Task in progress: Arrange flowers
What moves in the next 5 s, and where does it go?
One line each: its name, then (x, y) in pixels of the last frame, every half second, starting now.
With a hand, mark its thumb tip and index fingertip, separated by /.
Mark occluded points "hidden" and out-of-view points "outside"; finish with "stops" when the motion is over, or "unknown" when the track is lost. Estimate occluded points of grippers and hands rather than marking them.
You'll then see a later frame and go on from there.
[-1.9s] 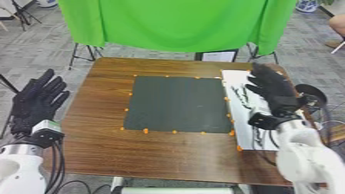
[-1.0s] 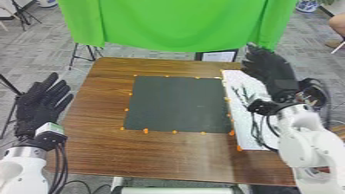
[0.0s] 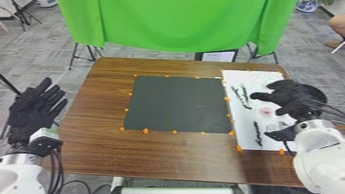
single leafy green sprig: (258, 134) (258, 134) (258, 134) (258, 134) (258, 134) hidden hidden (266, 140) stops
left black-gloved robot hand: (30, 89)/(49, 80) (34, 88)/(53, 79) (38, 88)/(57, 79) (41, 87)/(59, 79) (43, 87)/(62, 79) (46, 86)/(64, 79) (48, 87)/(66, 80) (48, 89)/(66, 81) (47, 90)/(64, 82) (48, 89)/(65, 81) (50, 88)/(67, 80)
right black-gloved robot hand: (277, 113)/(251, 96) (274, 120)/(253, 112) (271, 127)/(256, 129) (267, 134)/(256, 132) (263, 140)/(256, 135) (262, 142)/(256, 136) (267, 144)/(261, 139) (273, 136)/(264, 133) (277, 141)/(260, 136) (272, 144)/(266, 142) (270, 145)/(266, 143)

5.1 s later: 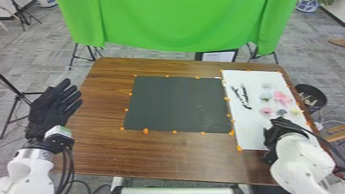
single leafy green sprig: (267, 140) (265, 138) (266, 140) (265, 140) (265, 139) (264, 137) (264, 133) hidden hidden hidden hidden
left black-gloved robot hand: (51, 88)/(67, 80) (51, 88)/(67, 80) (50, 88)/(67, 80) (50, 88)/(67, 80) (52, 87)/(69, 80) (53, 88)/(70, 81) (49, 88)/(67, 80) (32, 89)/(52, 81) (14, 90)/(37, 81) (8, 90)/(32, 81) (19, 89)/(42, 80)
right black-gloved robot hand: (270, 145)/(265, 143) (271, 139)/(264, 134) (277, 145)/(262, 142) (269, 147)/(257, 144) (267, 145)/(261, 142) (265, 142)/(259, 138) (258, 137)/(251, 133) (222, 126)/(216, 123) (186, 114)/(181, 113) (162, 111)/(157, 110) (155, 119)/(150, 117)

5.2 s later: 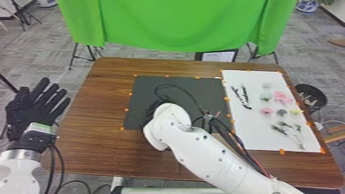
left black-gloved robot hand: (24, 88)/(46, 80) (26, 87)/(47, 78) (24, 88)/(46, 79) (25, 87)/(46, 78) (27, 87)/(48, 78) (30, 86)/(52, 78) (30, 87)/(52, 78) (36, 88)/(57, 79) (45, 87)/(64, 78) (47, 88)/(67, 78) (50, 88)/(70, 79)
right black-gloved robot hand: (152, 122)/(147, 120) (151, 122)/(146, 120) (153, 120)/(146, 113) (159, 122)/(152, 115) (164, 128)/(157, 123) (155, 133)/(148, 130) (157, 131)/(145, 127) (206, 110)/(187, 103) (275, 112)/(257, 106) (301, 127)/(284, 124) (301, 136)/(288, 134)

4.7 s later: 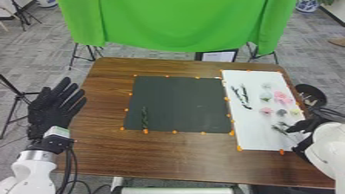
multi-branched green sprig: (289, 134) (290, 134) (291, 126) (263, 111) (218, 99) (194, 101) (184, 107) (181, 111) (178, 115) stops
left black-gloved robot hand: (47, 88)/(67, 79) (52, 88)/(71, 80) (57, 89)/(75, 81) (60, 90)/(79, 81) (64, 89)/(83, 81) (66, 88)/(86, 80) (68, 87)/(87, 80) (69, 87)/(88, 80) (70, 87)/(89, 80) (69, 89)/(88, 82) (68, 90)/(87, 84)
right black-gloved robot hand: (303, 133)/(286, 131) (300, 138)/(289, 137) (297, 136)/(289, 133) (271, 119)/(261, 115) (226, 105)/(216, 100) (197, 110)/(190, 106) (185, 117)/(179, 114) (181, 123)/(176, 120) (177, 128)/(172, 126) (177, 124)/(166, 119) (177, 120)/(162, 113)

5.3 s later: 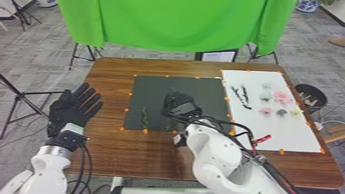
forked dark green sprig: (241, 96) (241, 96) (241, 96) hidden hidden hidden hidden (242, 96) (245, 96) (239, 82) (210, 111)
right black-gloved robot hand: (176, 119)/(162, 113) (174, 133)/(162, 129) (176, 133)/(166, 129) (194, 113)/(179, 107) (215, 94)/(195, 86) (226, 98)/(211, 91) (237, 101)/(227, 97) (245, 104)/(240, 101) (244, 102)/(238, 100) (245, 88)/(237, 84) (223, 110)/(215, 105)

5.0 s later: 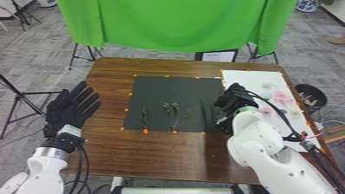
forked dark green sprig: (210, 111) (205, 118) stops
small pink flower: (266, 112) (266, 112) (266, 112) (266, 112) (266, 112) (266, 112) (265, 113) (264, 118) (223, 115) (172, 111) (131, 107)
left black-gloved robot hand: (65, 91)/(84, 83) (66, 91)/(85, 84) (67, 92)/(85, 84) (66, 92)/(85, 85) (64, 92)/(83, 85) (63, 91)/(81, 83) (60, 88)/(79, 79) (55, 81)/(73, 72) (53, 79)/(71, 70) (51, 79)/(69, 70) (50, 79)/(68, 70)
right black-gloved robot hand: (223, 110)/(215, 105) (211, 130)/(205, 127) (210, 131)/(204, 128) (218, 123)/(210, 117) (248, 109)/(235, 101) (274, 112)/(261, 108) (274, 120)/(266, 118) (270, 123)/(264, 119) (228, 118)/(223, 114) (177, 112)/(172, 108) (136, 107)/(130, 102)

